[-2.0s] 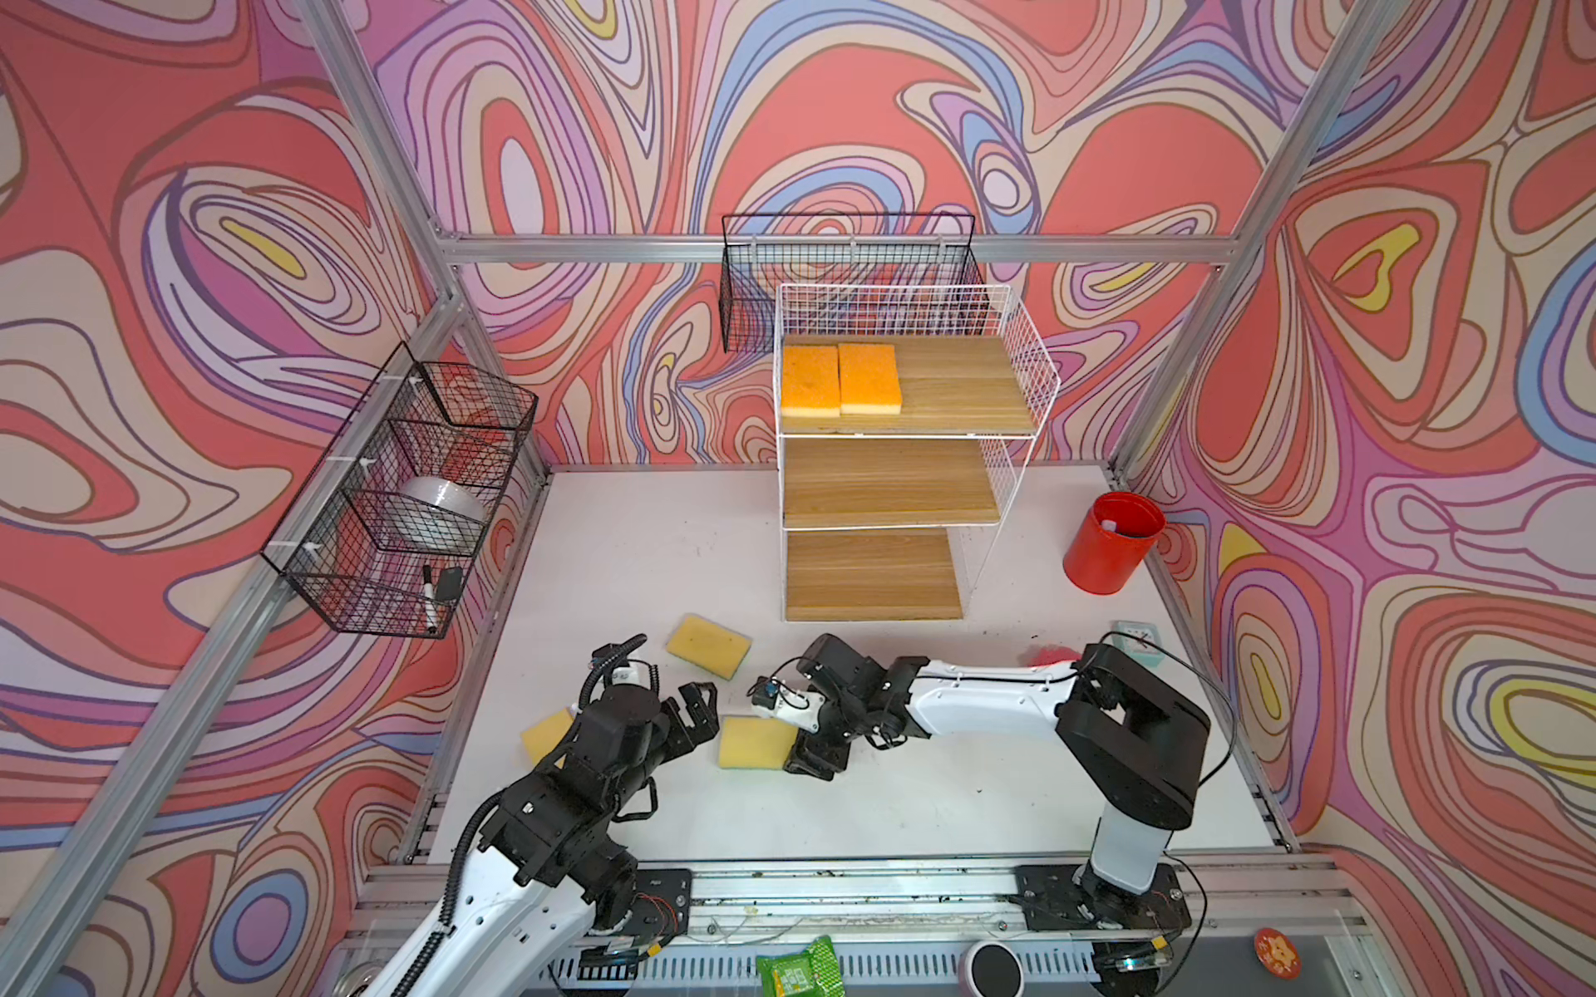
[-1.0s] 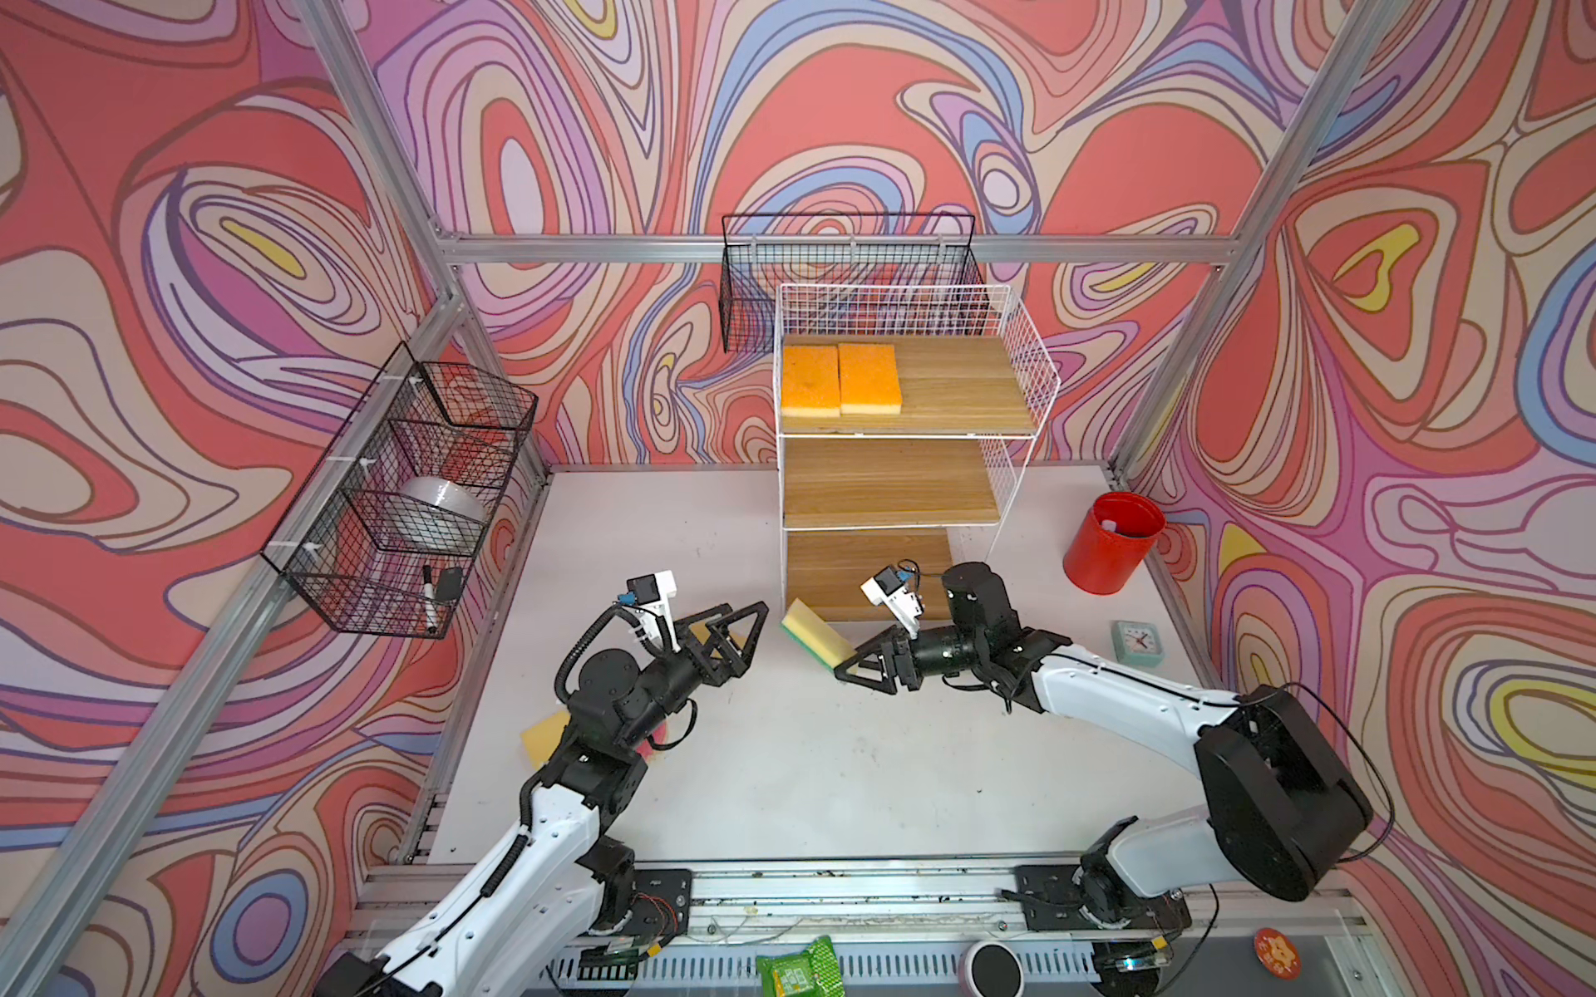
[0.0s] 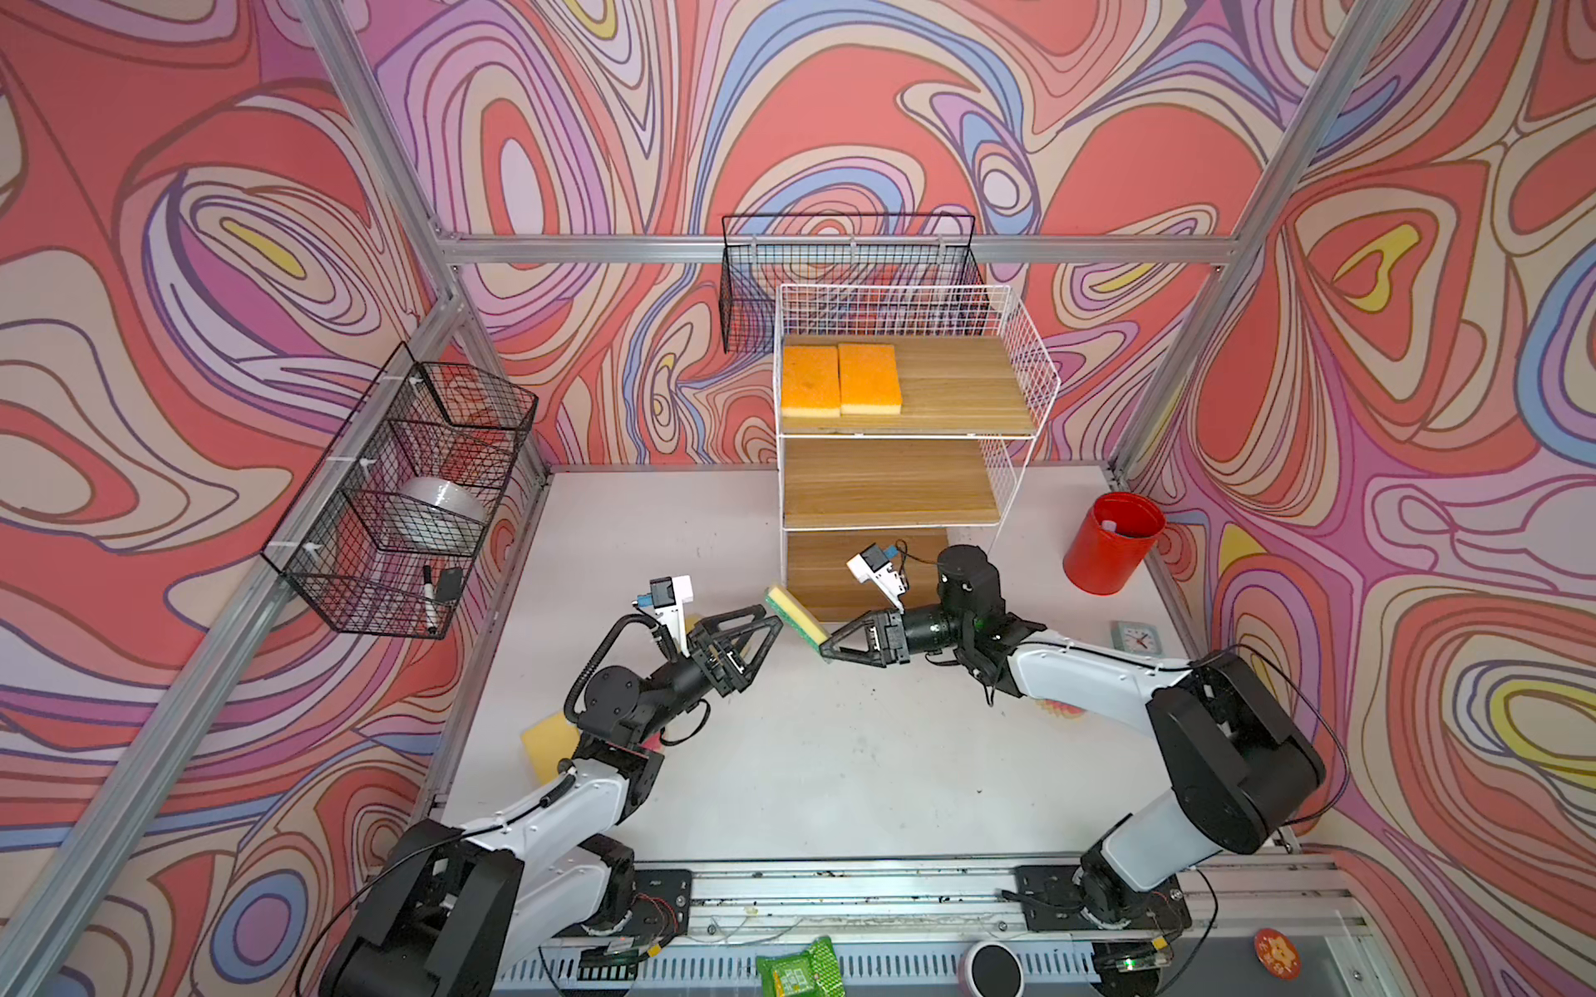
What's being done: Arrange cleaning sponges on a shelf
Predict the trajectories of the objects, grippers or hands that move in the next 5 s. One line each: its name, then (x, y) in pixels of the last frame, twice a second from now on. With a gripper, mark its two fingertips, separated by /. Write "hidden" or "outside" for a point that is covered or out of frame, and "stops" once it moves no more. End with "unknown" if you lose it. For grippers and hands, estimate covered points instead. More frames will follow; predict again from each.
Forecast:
yellow and green sponge: (795, 616) (790, 603) (789, 599) (788, 596) (785, 605) (783, 614) (780, 630) (776, 679) (774, 706) stops
robot's left gripper: (764, 610)/(779, 623) (768, 603)/(784, 613) (776, 601)/(791, 609) (784, 596)/(796, 604) (786, 598)/(797, 604) (781, 599)/(795, 604) (757, 648)/(790, 645) (739, 697)/(783, 695) (741, 689)/(789, 687) (748, 694)/(750, 693) (763, 706)/(765, 706)
robot's right gripper: (821, 649)/(822, 646) (815, 637)/(814, 635) (814, 631)/(811, 629) (813, 630)/(810, 628) (812, 629)/(808, 626) (820, 632)/(822, 622) (850, 634)/(871, 618) (875, 637)/(907, 620) (885, 648)/(924, 634) (893, 650)/(929, 638) (898, 651)/(935, 640)

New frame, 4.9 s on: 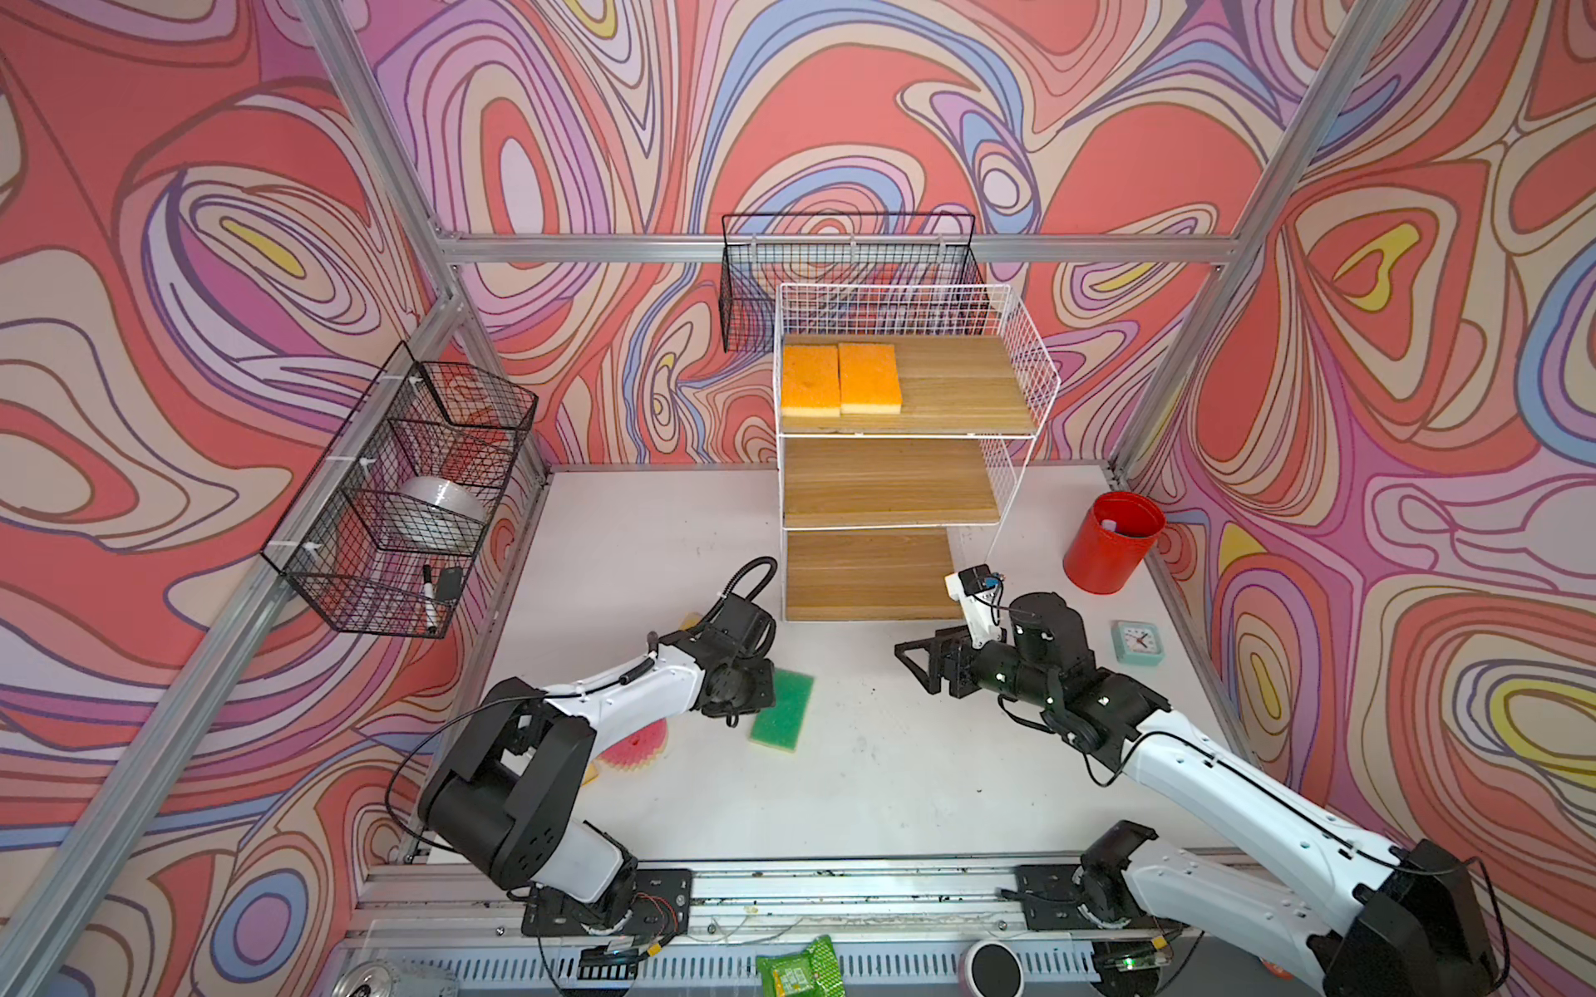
robot's left gripper: (759, 699)/(760, 699) (778, 713)/(779, 713) (785, 711)/(786, 711) (762, 734)/(763, 734) (789, 737)/(791, 737) (783, 713)/(797, 711) (722, 710)/(760, 702) (697, 716)/(757, 704) stops
robot's right gripper: (897, 649)/(933, 637) (903, 655)/(949, 646) (907, 663)/(954, 655) (904, 665)/(951, 658) (885, 677)/(933, 664) (860, 708)/(903, 679) (826, 721)/(858, 682) (807, 746)/(834, 703) (808, 751)/(835, 704) (808, 747)/(834, 708) (817, 735)/(841, 705)

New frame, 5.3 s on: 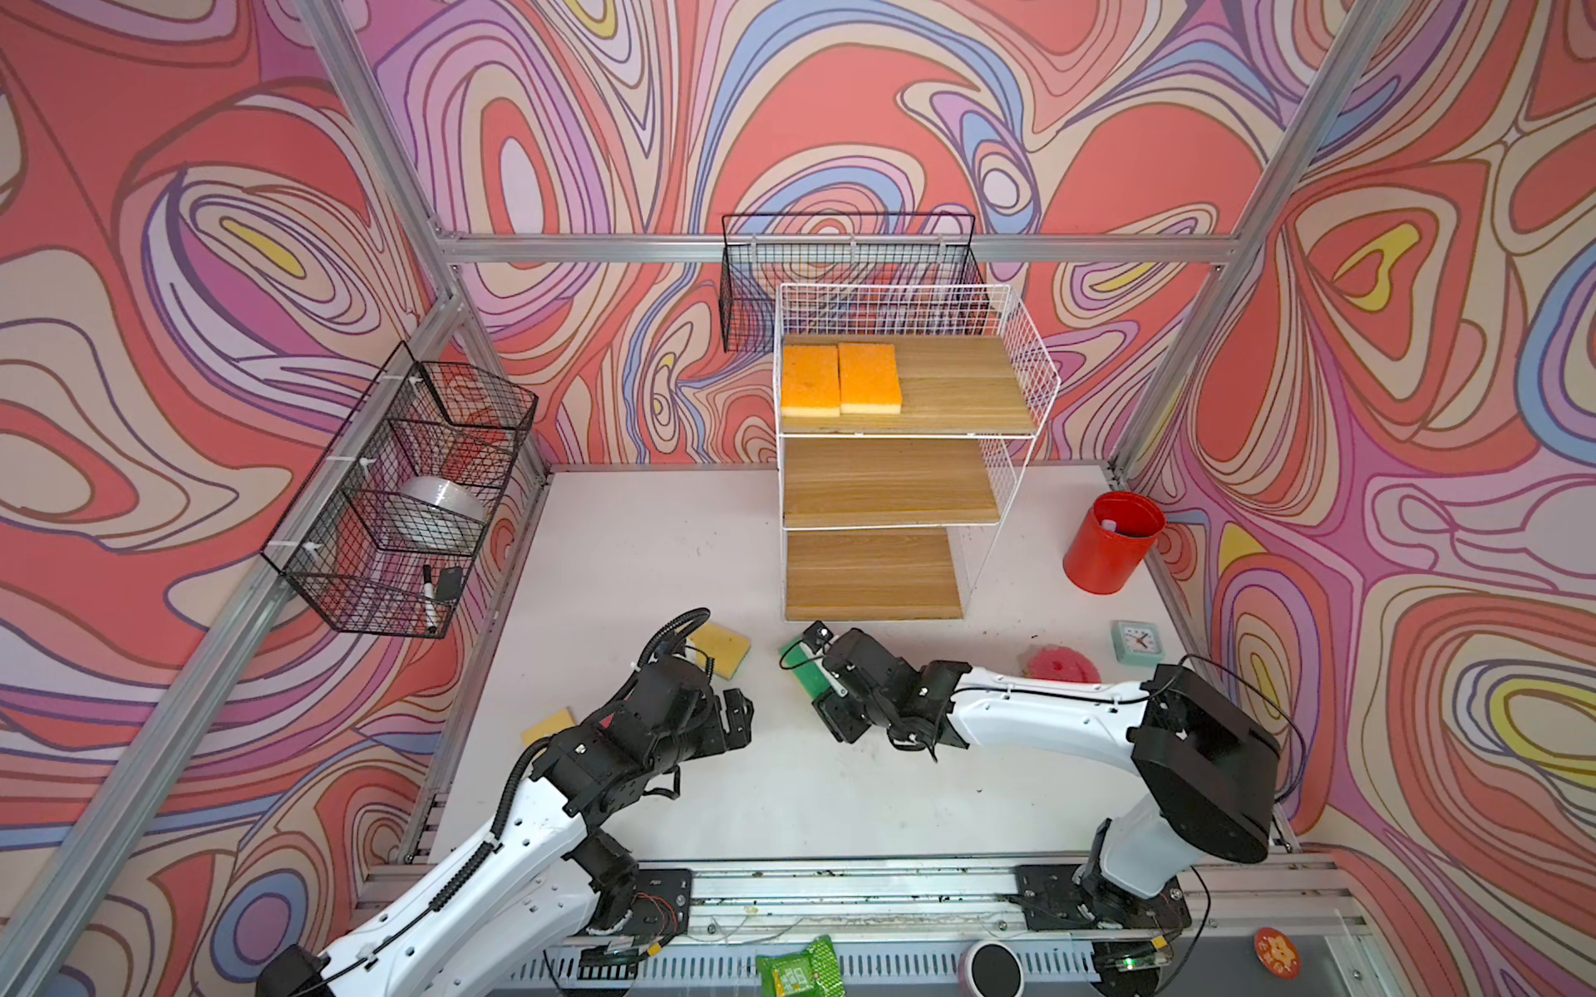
yellow and green sponge: (813, 673) (838, 628) (829, 598) (818, 581) stops
robot's left gripper: (691, 720)/(750, 707) (689, 719)/(749, 706) (691, 718)/(750, 706) (693, 713)/(752, 702) (693, 721)/(751, 710) (693, 722)/(751, 712) (693, 722)/(751, 712) (693, 723)/(751, 712) (689, 724)/(748, 713) (688, 708)/(747, 695) (671, 681)/(720, 663)
robot's right gripper: (817, 707)/(845, 681) (833, 662)/(867, 650) (810, 620)/(844, 617) (801, 608)/(834, 609) (797, 605)/(831, 607) (792, 600)/(826, 602) (789, 599)/(825, 600) (787, 601)/(831, 601) (787, 606)/(826, 606) (788, 602)/(831, 602) (805, 617)/(849, 614)

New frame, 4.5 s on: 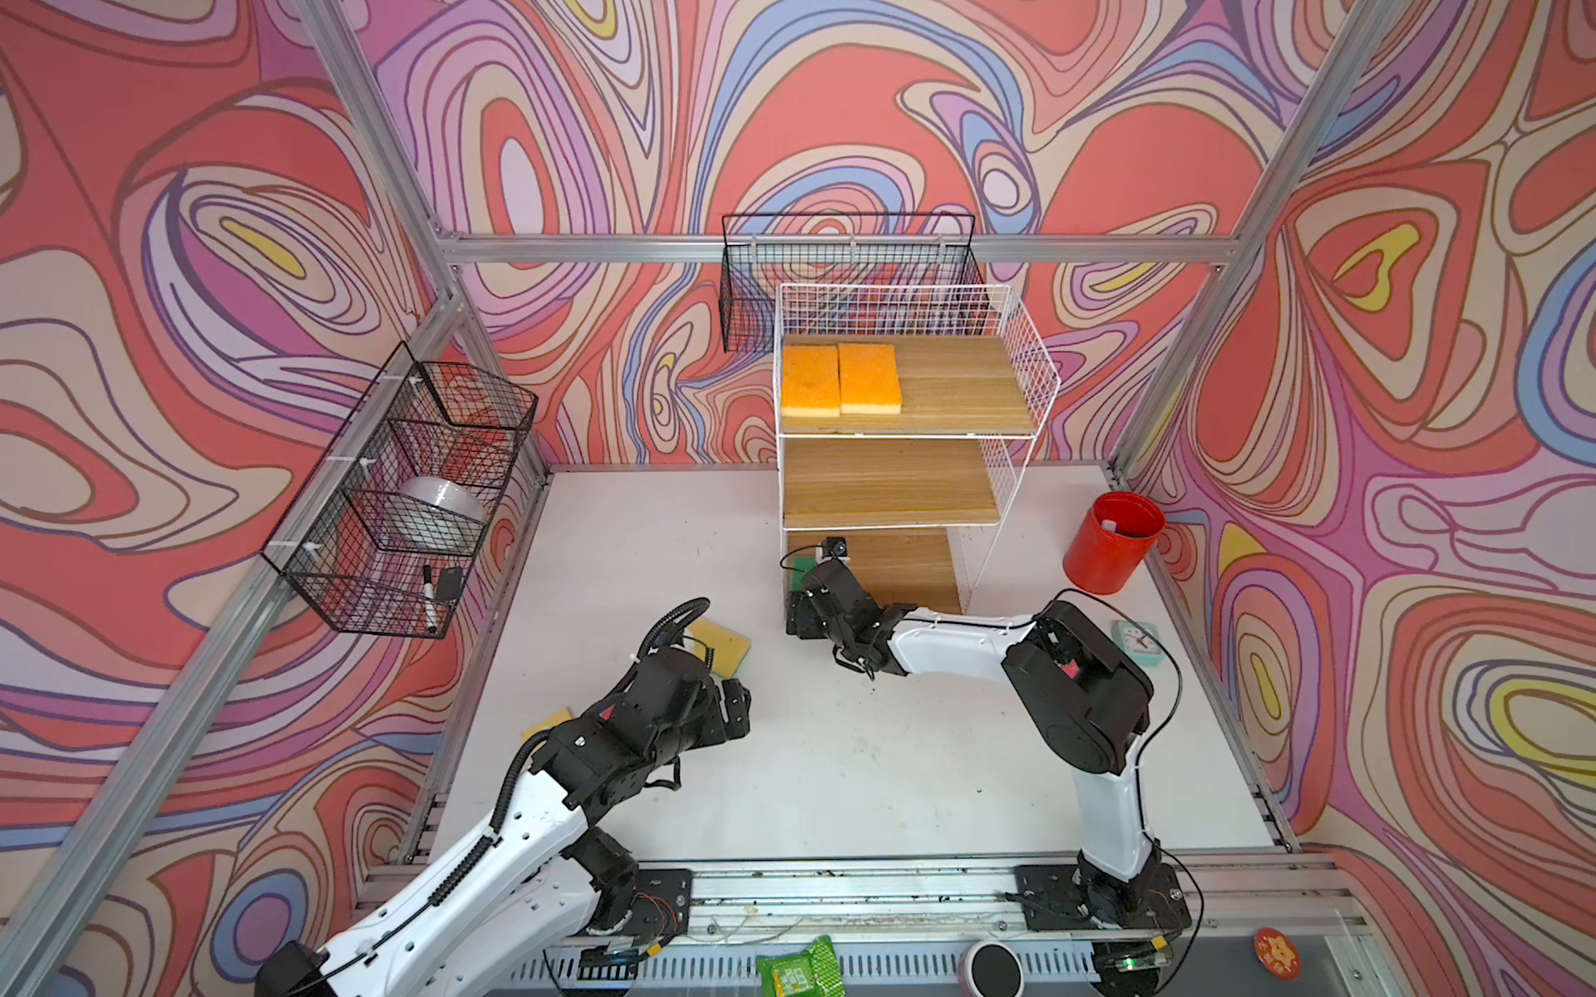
yellow and green sponge: (708, 646) (708, 646) (708, 646) (708, 646) (716, 652) (730, 660) (736, 663) (748, 659) (768, 653) stops
robot's left gripper: (688, 708)/(747, 695) (671, 681)/(720, 663) (674, 632)/(676, 631) (665, 610)/(667, 609) (674, 619)/(676, 618) (710, 631)/(712, 631) (739, 642)/(742, 642) (687, 643)/(727, 628) (715, 660)/(750, 649) (739, 670)/(773, 662) (720, 663)/(757, 648)
robot's right gripper: (788, 602)/(830, 602) (805, 617)/(849, 614) (826, 650)/(870, 639) (821, 664)/(860, 651) (819, 665)/(857, 651) (820, 667)/(859, 652) (822, 662)/(863, 649) (818, 672)/(858, 660) (809, 686)/(845, 673) (809, 674)/(844, 665) (792, 660)/(827, 654)

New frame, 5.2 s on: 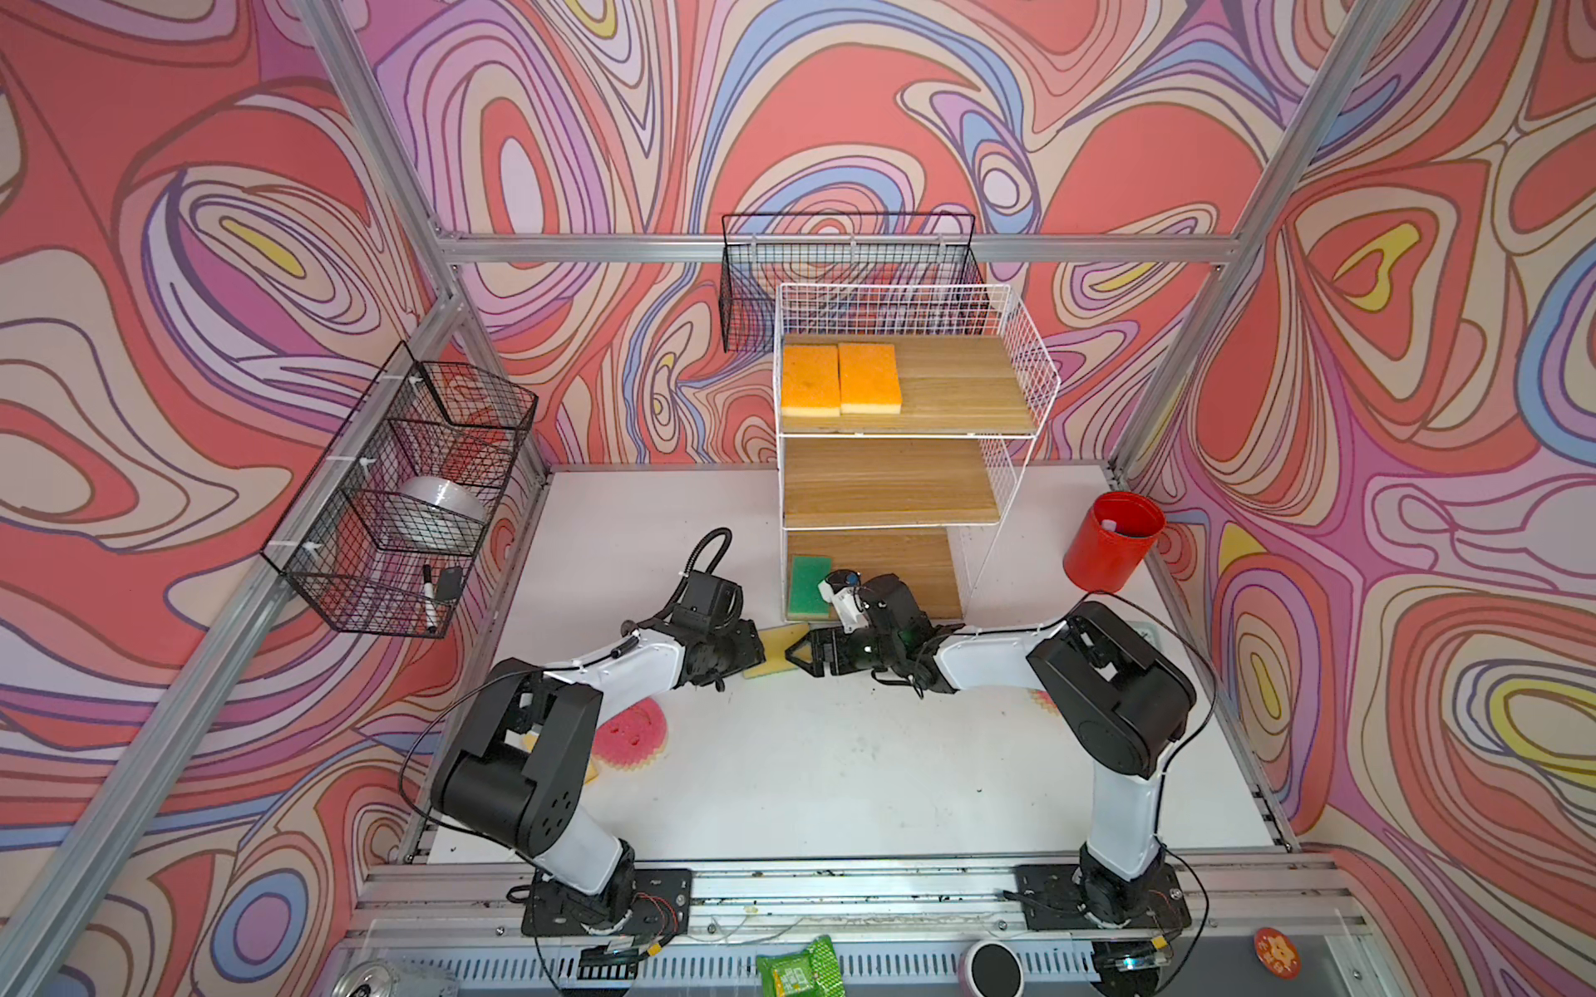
yellow and green sponge: (775, 651) (772, 652) (768, 653) (756, 645) (748, 641) hidden (799, 660) (820, 673) (835, 691) hidden (845, 710)
robot's left gripper: (728, 662)/(763, 648) (738, 648)/(767, 636) (742, 650)/(752, 646) (738, 638)/(739, 638) (721, 630)/(723, 629) (753, 649)/(755, 650) (790, 650)/(792, 652) (817, 657)/(833, 673) (838, 670)/(872, 697) (848, 677)/(893, 705) (776, 657)/(829, 675)
robot's right gripper: (787, 655)/(820, 650) (776, 661)/(801, 658) (777, 661)/(802, 658) (777, 664)/(805, 660) (803, 667)/(831, 661) (893, 630)/(922, 639) (953, 639)/(982, 660) (972, 630)/(1001, 654) (973, 631)/(1003, 655) (974, 633)/(1005, 657) (974, 618)/(1008, 633)

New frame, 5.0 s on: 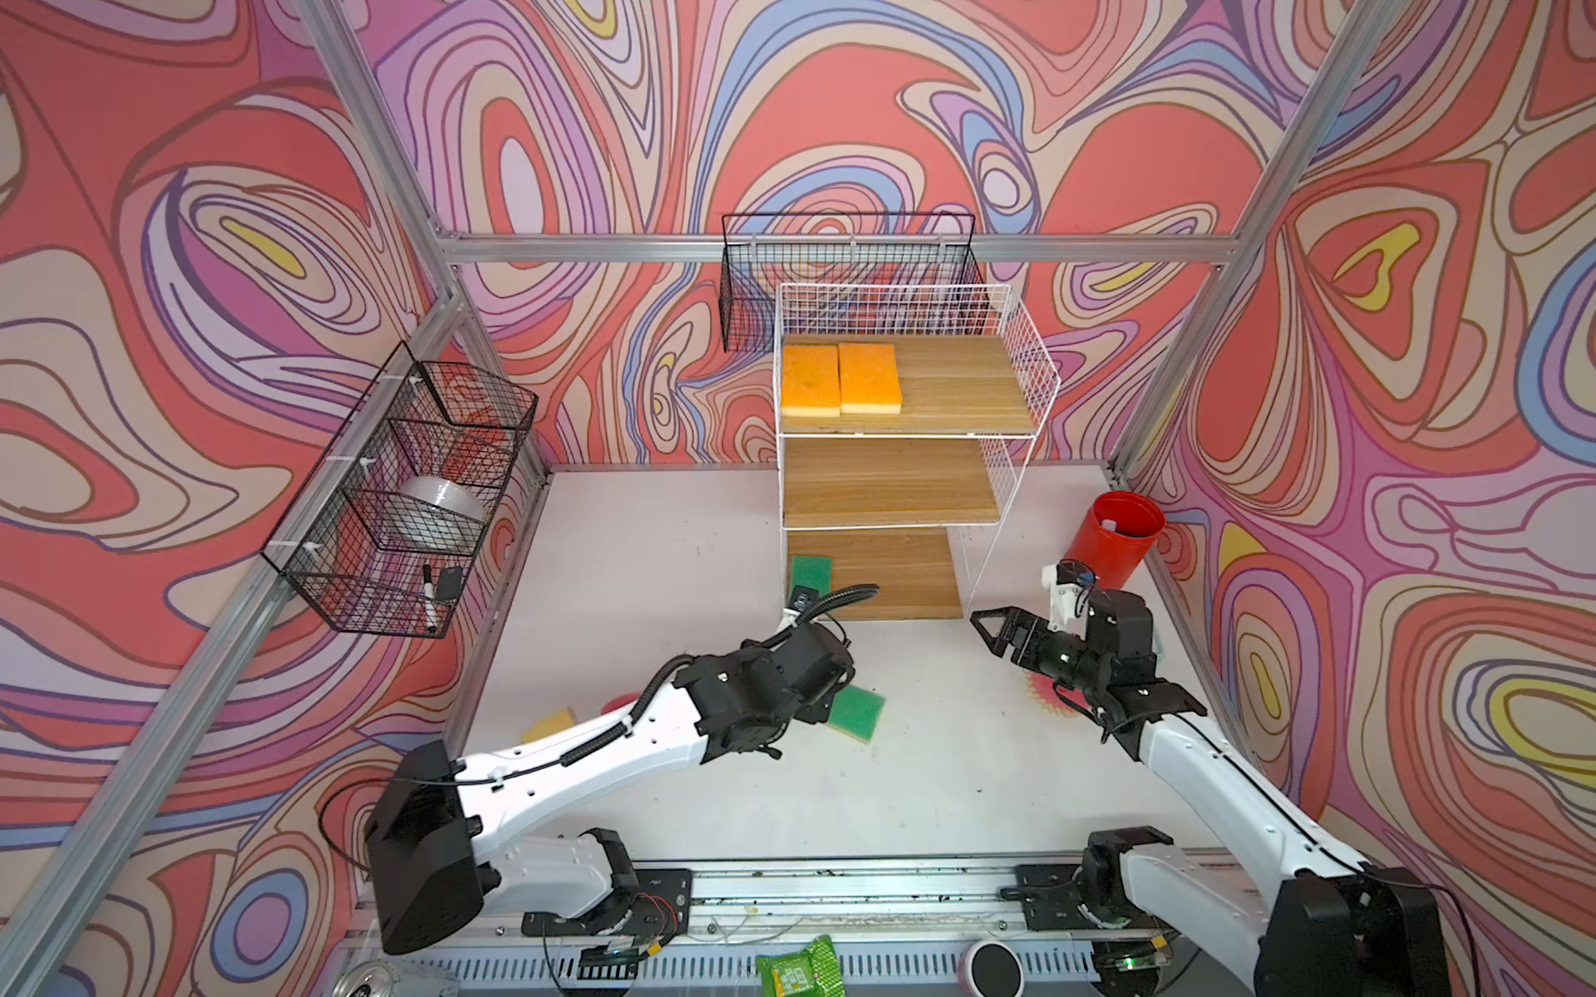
yellow and green sponge: (845, 710) (841, 707) (837, 705) (835, 703) (835, 703) (835, 703) (835, 703) (840, 681) (851, 640) (859, 608) (861, 590)
robot's left gripper: (769, 656)/(825, 674) (706, 667)/(776, 677) (697, 687)/(766, 692) (691, 693)/(760, 697) (685, 696)/(754, 698) (689, 691)/(758, 691) (689, 691)/(757, 691) (683, 694)/(751, 693) (685, 691)/(752, 690) (686, 687)/(754, 687) (691, 664)/(759, 665)
robot's right gripper: (971, 618)/(1005, 632) (884, 651)/(924, 635) (852, 710)/(884, 670) (835, 735)/(859, 687) (845, 743)/(869, 695) (850, 740)/(873, 695) (850, 737)/(869, 701) (854, 720)/(880, 691) (841, 666)/(877, 656) (863, 613)/(898, 618) (854, 605)/(888, 611)

